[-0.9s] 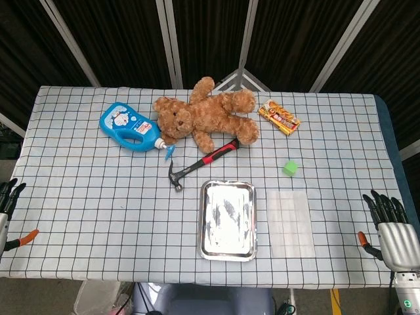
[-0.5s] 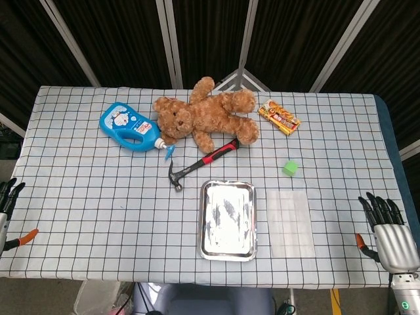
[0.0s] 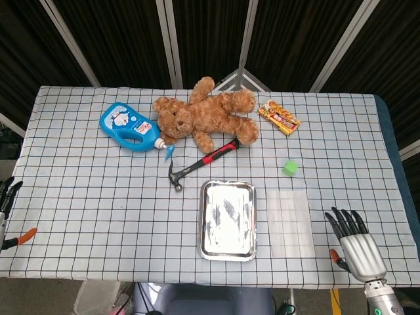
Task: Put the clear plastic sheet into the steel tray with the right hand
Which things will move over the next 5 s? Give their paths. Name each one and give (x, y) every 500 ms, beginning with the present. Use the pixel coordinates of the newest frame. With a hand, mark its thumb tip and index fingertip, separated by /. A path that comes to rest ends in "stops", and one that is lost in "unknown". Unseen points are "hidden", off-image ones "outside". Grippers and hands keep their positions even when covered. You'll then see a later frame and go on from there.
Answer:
clear plastic sheet: (291, 224) (291, 224) (291, 224) (291, 224) (291, 224) (291, 223) (290, 223) (289, 221) (286, 217) (285, 214) (252, 214)
right robot hand: (332, 250)/(325, 213) (318, 261)/(307, 226) (315, 263)/(303, 229) (316, 260)/(304, 226) (315, 259)/(304, 225) (316, 258)/(305, 224) (314, 256)/(303, 223) (310, 254)/(300, 222) (302, 249)/(295, 230) (293, 240)/(292, 237) (266, 231)/(266, 228)

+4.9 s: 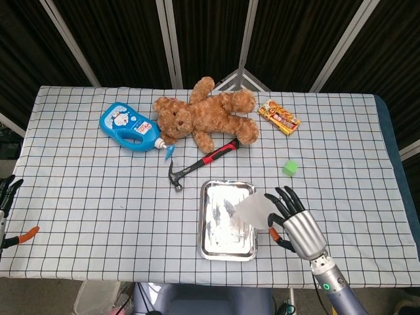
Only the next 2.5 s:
clear plastic sheet: (258, 211) (216, 230) (236, 226) (232, 222) (229, 219) (229, 219)
right robot hand: (271, 229)/(270, 226) (236, 241)/(235, 238) (255, 249)/(254, 246) (250, 245)/(249, 242) (246, 242)/(244, 239) (247, 243)/(244, 238)

